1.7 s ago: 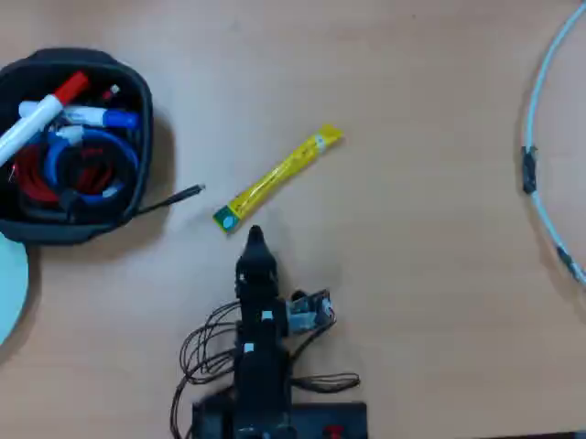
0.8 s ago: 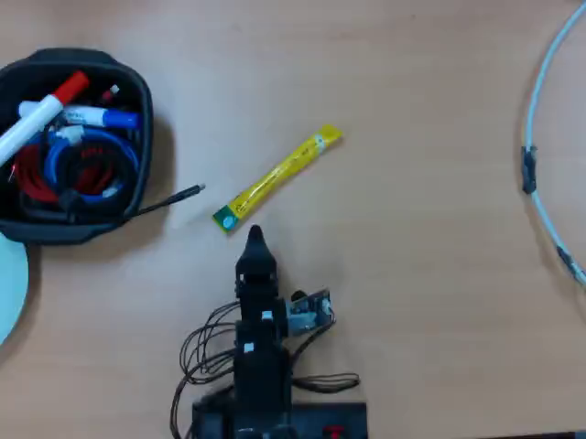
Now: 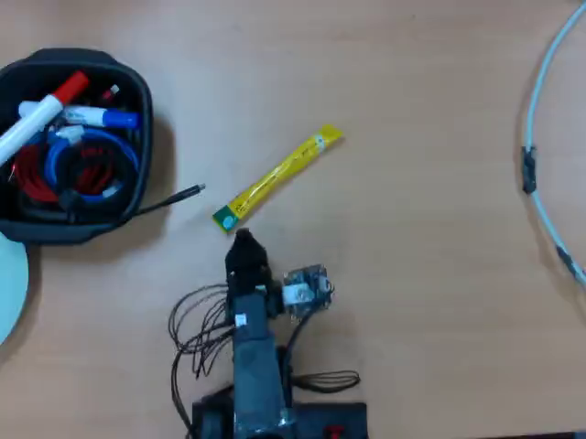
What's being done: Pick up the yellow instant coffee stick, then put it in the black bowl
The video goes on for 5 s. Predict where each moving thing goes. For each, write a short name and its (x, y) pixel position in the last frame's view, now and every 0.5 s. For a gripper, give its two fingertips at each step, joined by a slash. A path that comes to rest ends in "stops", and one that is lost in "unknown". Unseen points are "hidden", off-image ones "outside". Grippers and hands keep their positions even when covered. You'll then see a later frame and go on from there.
yellow instant coffee stick: (277, 178) (277, 178) (277, 178) (277, 178) (277, 178) (277, 178) (280, 180) (280, 193) (265, 188) (224, 196) (173, 198)
gripper: (242, 235)/(251, 284) (222, 190)/(250, 235) (232, 164)/(268, 198) (243, 157)/(281, 183) (244, 163)/(280, 190) (242, 160)/(273, 190) (269, 190)/(271, 191) (269, 201)/(270, 203) (252, 193)/(254, 195) (214, 203)/(215, 205) (156, 203)/(157, 206)

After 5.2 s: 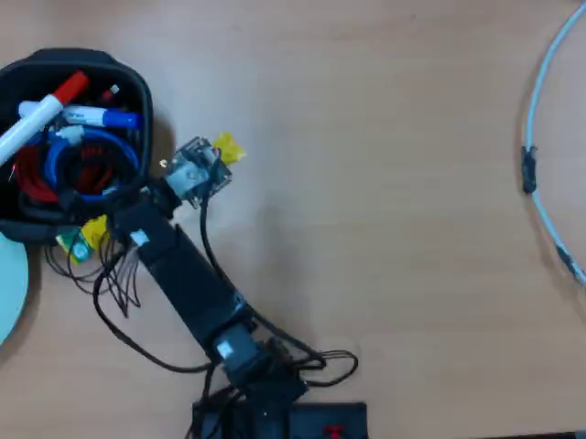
yellow instant coffee stick: (151, 197) (112, 175) (89, 155) (82, 155) (81, 154) (76, 151) stops
gripper: (139, 192)/(140, 194) (99, 169)/(100, 172) (69, 147)/(71, 149) (58, 146)/(60, 148) (60, 146)/(62, 148) (34, 111)/(65, 153) (62, 138)/(94, 185) (77, 146)/(109, 198) (164, 191)/(186, 243) (260, 215)/(255, 263) (270, 239)/(264, 283)

